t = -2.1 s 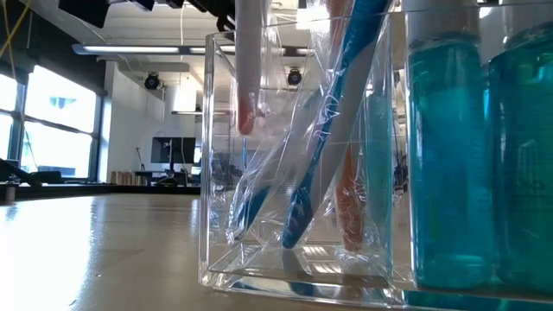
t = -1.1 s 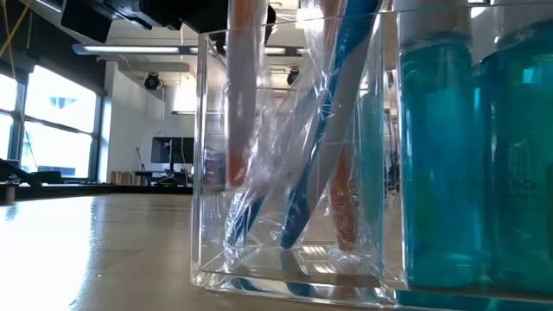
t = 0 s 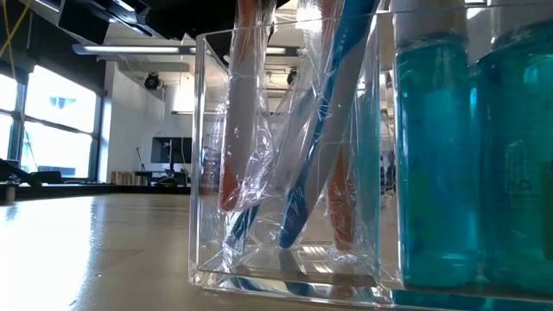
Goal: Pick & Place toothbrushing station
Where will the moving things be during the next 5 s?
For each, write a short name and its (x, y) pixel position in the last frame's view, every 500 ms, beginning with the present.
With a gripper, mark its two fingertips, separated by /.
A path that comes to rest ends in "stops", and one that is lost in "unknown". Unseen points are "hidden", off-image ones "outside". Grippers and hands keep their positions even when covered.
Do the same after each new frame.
wrapped orange and white toothbrush: (244, 93) (244, 101) (245, 107) (244, 112) (242, 112) (243, 115) (247, 123) stops
black robot gripper: outside outside outside outside outside outside outside outside (216, 52)/(281, 48) (233, 82)/(288, 80) (201, 140)/(248, 140)

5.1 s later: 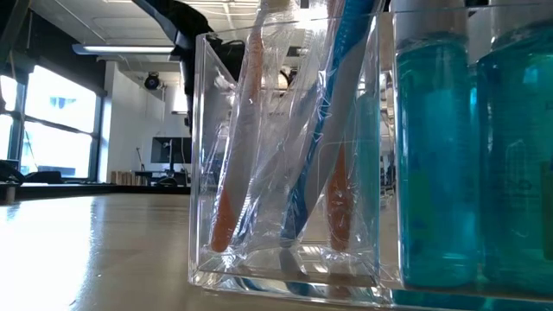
black robot gripper: (195, 149)/(242, 149) (220, 179)/(251, 179) (234, 186)/(255, 186) (237, 188)/(250, 188) (218, 183)/(226, 183) (186, 146)/(194, 146) (186, 83)/(192, 81) outside outside outside outside

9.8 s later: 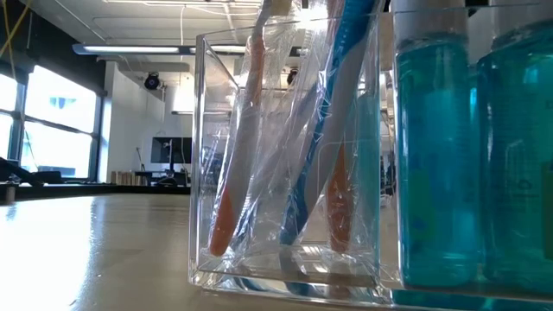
black robot gripper: outside outside outside (182, 18)/(188, 14) (179, 42)/(186, 38) (175, 65)/(184, 61) (179, 67)/(189, 64) (195, 83)/(202, 79) (204, 89)/(209, 84) stops

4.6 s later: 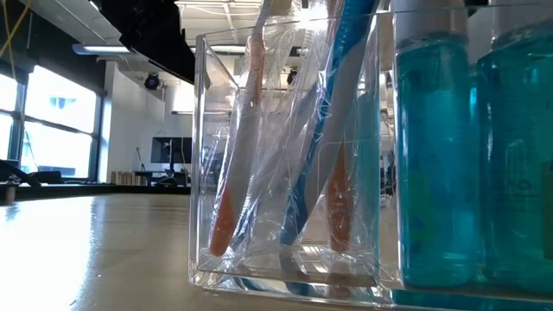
black robot gripper: (205, 89)/(210, 84) (205, 90)/(210, 84) (205, 90)/(210, 85) (205, 90)/(210, 85) (205, 91)/(210, 86) (205, 91)/(210, 86) (202, 92)/(207, 87) (198, 95)/(203, 90) (198, 104)/(203, 98) (197, 111)/(203, 106) (194, 114)/(200, 108)

